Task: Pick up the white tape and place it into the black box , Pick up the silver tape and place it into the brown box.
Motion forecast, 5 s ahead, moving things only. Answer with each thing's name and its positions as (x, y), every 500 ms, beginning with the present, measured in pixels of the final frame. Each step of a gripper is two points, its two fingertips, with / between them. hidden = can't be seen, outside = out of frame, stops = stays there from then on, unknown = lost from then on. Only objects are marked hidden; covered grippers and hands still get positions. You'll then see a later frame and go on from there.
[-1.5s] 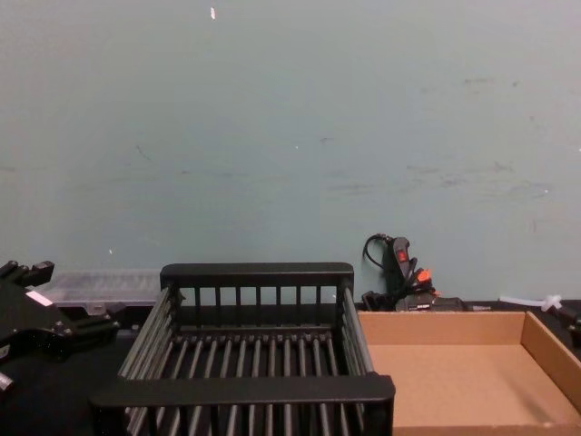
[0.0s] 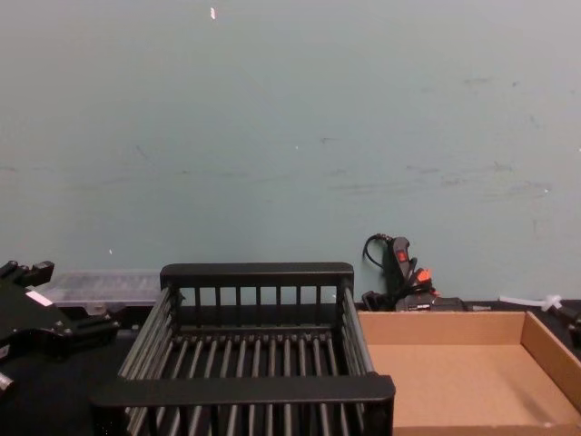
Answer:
right gripper: (554, 312)/(579, 271) (545, 331)/(579, 291) (536, 350)/(579, 311) (530, 362)/(579, 322) outside outside outside outside outside outside outside

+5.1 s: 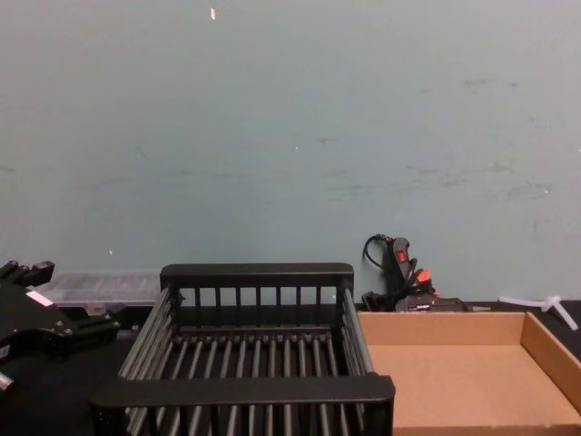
silver tape roll: hidden hidden hidden hidden hidden (552, 411) (541, 333) (521, 328) (500, 341) (490, 362) (488, 383)
right gripper: outside outside outside outside outside (558, 384)/(575, 373) (550, 306)/(566, 296) (529, 303)/(544, 293) (506, 318)/(520, 309) (493, 329)/(511, 319) (487, 333)/(510, 321)

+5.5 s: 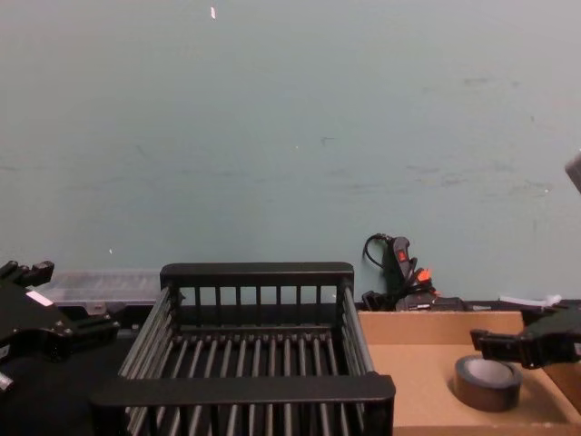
right gripper: (473, 339)/(523, 317) (468, 341)/(530, 313) (476, 350)/(539, 322) (478, 395)/(539, 361) (497, 408)/(537, 393) (444, 434)/(482, 427) (413, 434)/(447, 434) (404, 434)/(435, 434) (405, 434)/(430, 434) (408, 434)/(425, 434) (410, 434)/(421, 434)

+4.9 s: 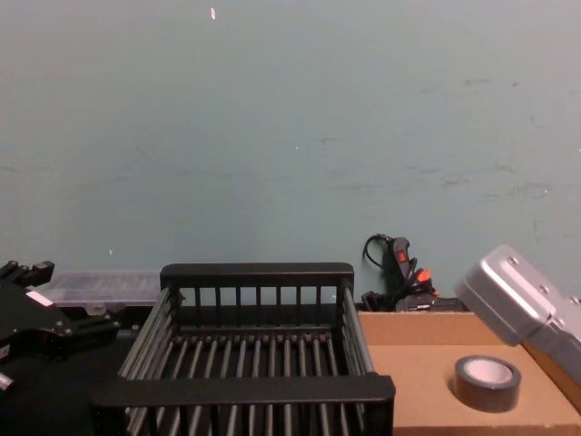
white tape roll: hidden hidden hidden hidden hidden (348, 396) (329, 317) (309, 290) (298, 305) (287, 321) (284, 354)
right gripper: (410, 434)/(421, 434) (410, 434)/(421, 434) (410, 434)/(421, 434) (400, 434)/(411, 434) (382, 425)/(392, 422) (366, 355)/(376, 345) (346, 281)/(356, 273) (326, 259)/(337, 251) (314, 275)/(325, 266) (302, 290)/(313, 282) (289, 302)/(311, 287)

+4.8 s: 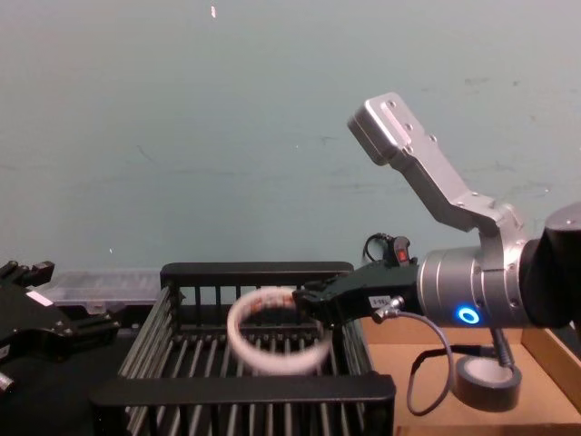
white tape roll: (280, 331) (290, 389) stops
right gripper: (295, 299)/(306, 291) (280, 308)/(318, 281) (279, 312)/(327, 275) (306, 285)/(360, 246) (365, 312)/(423, 267) (424, 338)/(486, 288) (472, 365)/(536, 312) stops

